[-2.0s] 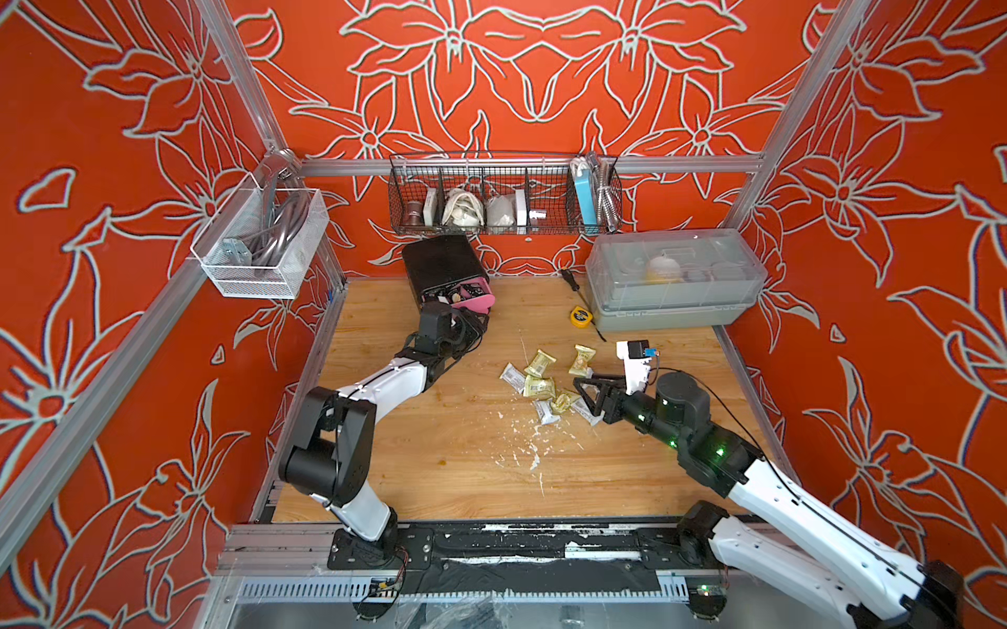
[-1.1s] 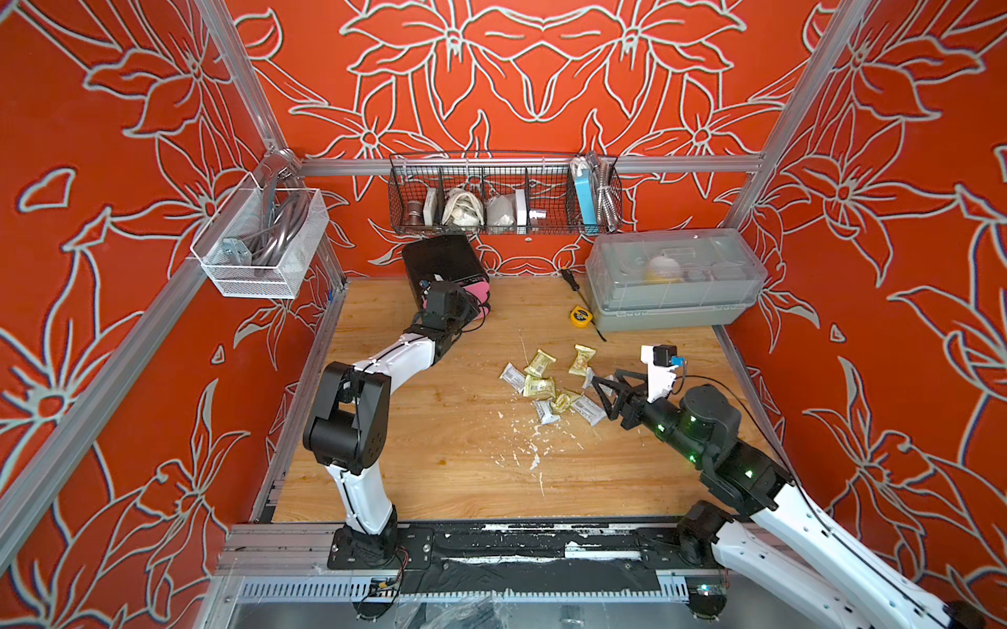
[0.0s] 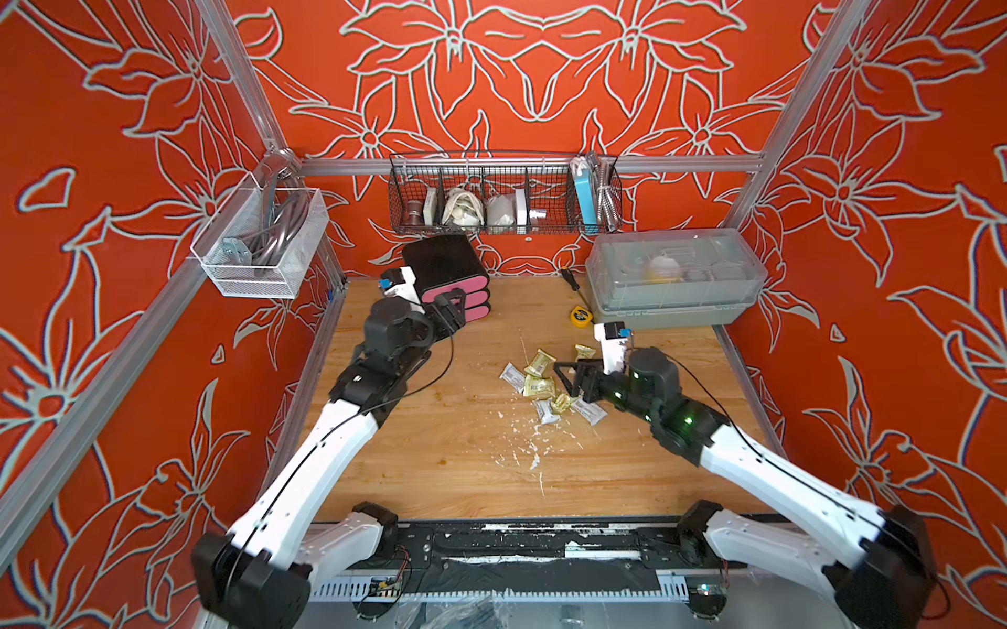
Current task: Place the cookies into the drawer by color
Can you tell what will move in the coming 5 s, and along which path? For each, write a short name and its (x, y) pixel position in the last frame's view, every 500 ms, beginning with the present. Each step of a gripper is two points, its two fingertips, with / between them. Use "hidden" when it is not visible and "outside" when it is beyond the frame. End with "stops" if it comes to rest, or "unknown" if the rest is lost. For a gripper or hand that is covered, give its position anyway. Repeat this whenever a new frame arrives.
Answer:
pink middle drawer: (455, 296) (455, 296) (455, 296) (455, 296) (455, 296) (455, 296) (459, 308) (466, 326) stops
robot's left gripper: (441, 304)/(462, 293) (402, 400)/(429, 394) (401, 413)/(430, 407) (401, 411)/(429, 405) stops
robot's right gripper: (554, 366)/(576, 362) (500, 313)/(516, 317) (472, 301)/(485, 308) (462, 302)/(473, 310) (455, 302)/(464, 311) (454, 300)/(461, 309) (453, 302)/(458, 310) (460, 316)/(465, 322) (470, 343)/(475, 348) (476, 357)/(489, 367) (491, 354)/(508, 357)

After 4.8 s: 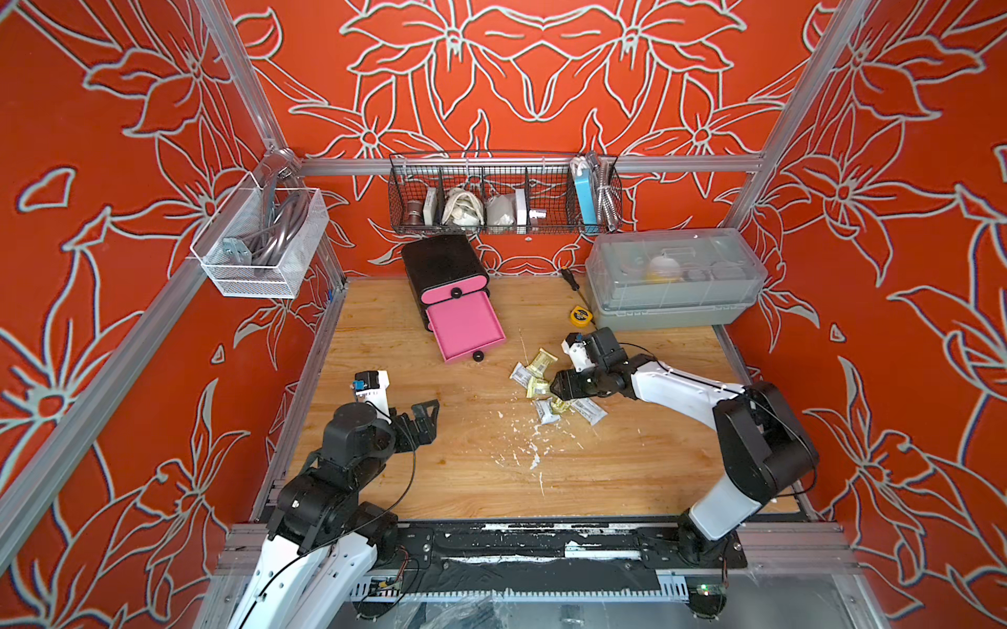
yellow cookie packet: (540, 388) (535, 383) (533, 381) (537, 384) (537, 384) (535, 385) (527, 390) (526, 392) (518, 374) (477, 332) (455, 339)
robot's right gripper: (483, 358)/(497, 366) (525, 370)/(551, 361) (553, 391)/(575, 388) (541, 385)/(553, 384) (547, 384)/(548, 384) (540, 370)/(559, 370) (522, 382)/(540, 381) (526, 385)/(529, 385) (524, 372)/(526, 372) (479, 313)/(480, 313) (455, 328)/(456, 327)

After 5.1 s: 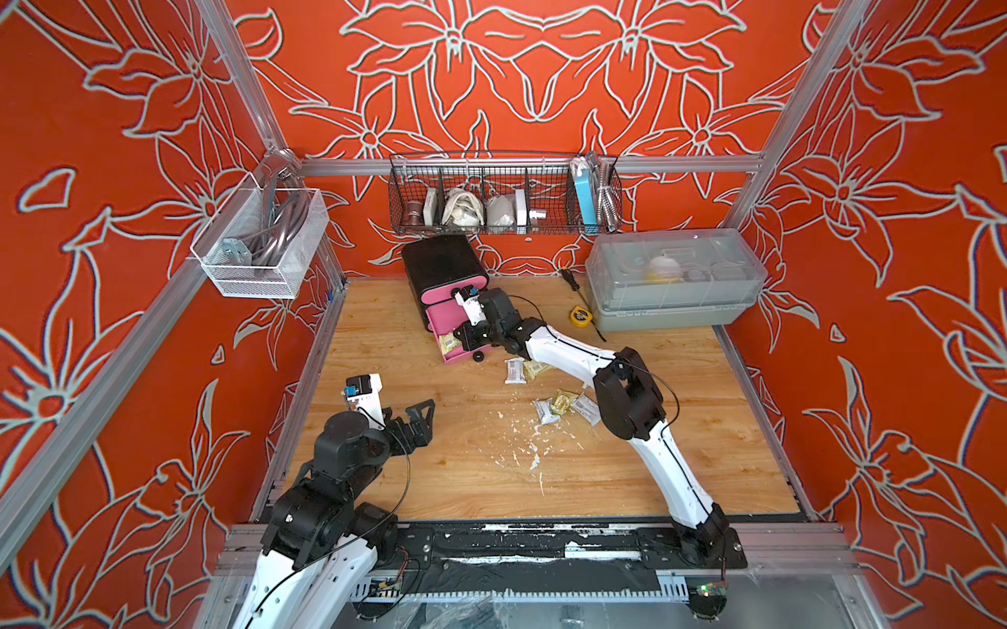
yellow cookie packet: (540, 363) (540, 363) (540, 363) (538, 365) (537, 365) (535, 364) (532, 352) (510, 320) (485, 318) (477, 333) (478, 338)
robot's right gripper: (453, 332)/(456, 331) (461, 331)/(473, 325) (536, 330)/(551, 327) (541, 359)/(560, 360) (536, 360)/(551, 360) (540, 361)/(544, 361) (540, 347)/(543, 347) (516, 301)/(518, 301) (495, 315)/(497, 314) (485, 324)/(487, 323) (482, 331)/(492, 328)

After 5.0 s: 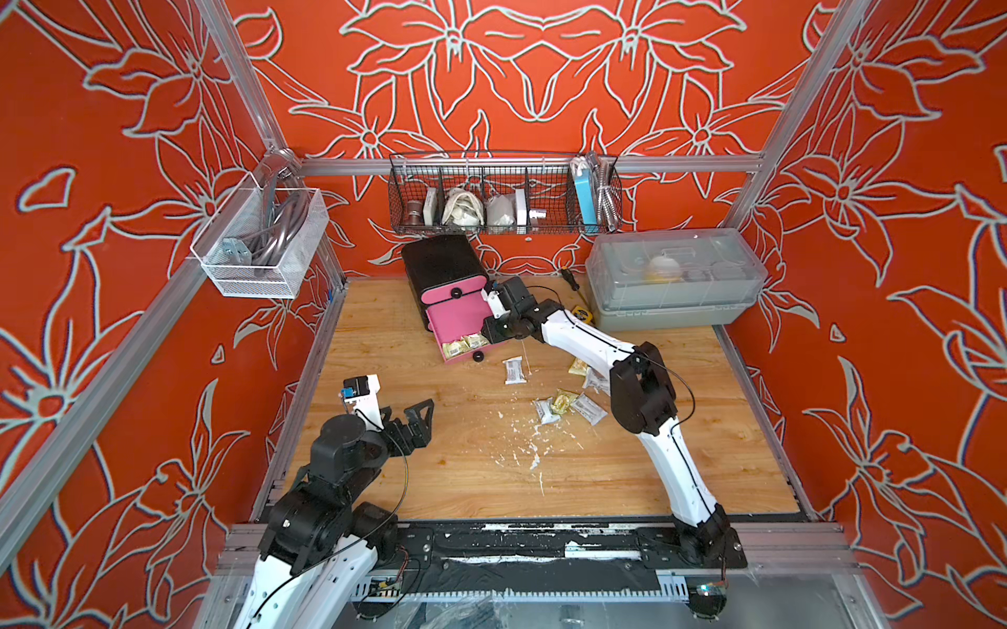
yellow cookie packet: (582, 360) (582, 360) (582, 360) (583, 361) (585, 363) (547, 334) (505, 309) (488, 313) (476, 318) stops
robot's left gripper: (391, 409)/(431, 402) (391, 409)/(431, 402) (391, 409)/(431, 402) (391, 409)/(431, 402) (399, 409)/(438, 407) (401, 409)/(439, 407) (401, 409)/(439, 407) (401, 409)/(439, 407) (401, 409)/(439, 407) (401, 409)/(439, 407) (434, 407)/(467, 402)
robot's right gripper: (482, 331)/(492, 328) (540, 324)/(553, 321) (584, 348)/(602, 350) (578, 348)/(594, 353) (580, 351)/(584, 353) (562, 323)/(566, 324) (501, 294)/(505, 295) (480, 297)/(483, 297) (470, 305)/(475, 305) (479, 309)/(493, 308) (548, 342)/(566, 336)

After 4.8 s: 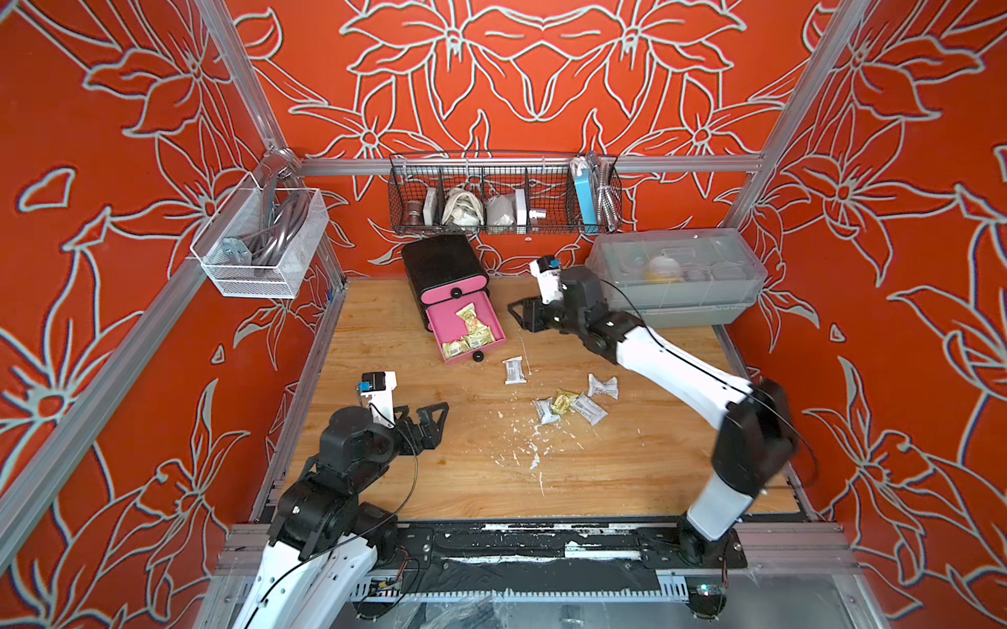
yellow cookie packet: (562, 403) (562, 403) hidden hidden hidden hidden hidden hidden hidden (456, 329) (456, 329)
robot's left gripper: (411, 408)/(448, 406) (469, 405)/(501, 404) (541, 397)/(574, 409) (555, 400)/(579, 410) (561, 406)/(564, 407) (552, 392)/(554, 393) (489, 340)/(491, 340) (455, 322)/(457, 322) (446, 329)/(457, 328) (446, 325)/(461, 323) (422, 397)/(441, 395)
robot's right gripper: (508, 308)/(524, 305) (594, 388)/(614, 381) (619, 440)/(638, 440) (617, 451)/(635, 453) (616, 453)/(635, 455) (614, 451)/(633, 453) (607, 451)/(626, 451) (607, 452)/(626, 452) (607, 454)/(627, 454) (583, 427)/(602, 428) (528, 364)/(542, 366)

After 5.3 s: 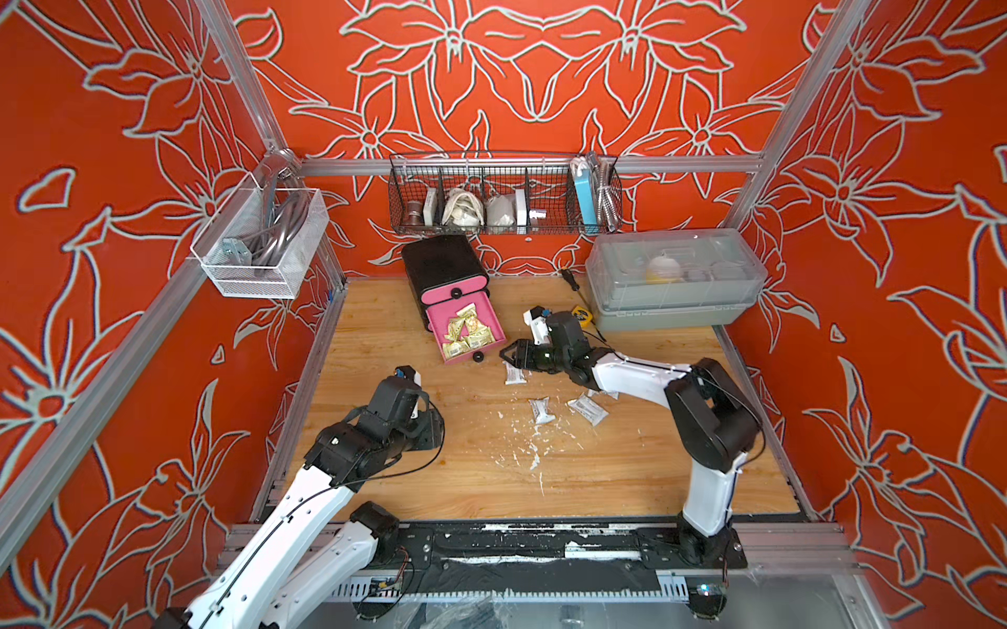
pink middle drawer: (466, 326) (466, 326) (466, 326) (466, 326) (465, 324) (462, 317) (455, 300) (452, 293) stops
yellow cookie packet: (455, 348) (455, 348) (455, 348) (455, 348) (454, 346) (451, 336) (444, 314) hidden hidden hidden hidden
yellow cookie packet: (480, 338) (480, 338) (480, 338) (480, 338) (480, 336) (476, 326) (467, 306) hidden hidden hidden hidden
yellow cookie packet: (470, 319) (470, 319) (470, 319) (470, 319) (470, 318) (469, 311) (464, 295) hidden hidden hidden hidden
yellow cookie packet: (456, 329) (456, 329) (456, 329) (456, 329) (455, 327) (451, 320) (445, 304) hidden hidden hidden hidden
robot's left gripper: (417, 424)/(442, 422) (413, 420)/(449, 418) (413, 421)/(450, 418) (413, 421)/(450, 418) (414, 420)/(451, 417) (403, 416)/(440, 411) (382, 416)/(419, 404) stops
robot's right gripper: (499, 354)/(511, 356) (478, 356)/(490, 359) (469, 354)/(480, 356) (468, 357)/(476, 359) (470, 357)/(477, 358) (469, 339)/(477, 341) (459, 317)/(467, 319) (454, 303)/(463, 305) (456, 304)/(470, 308) (466, 289)/(468, 290) (459, 297)/(461, 298)

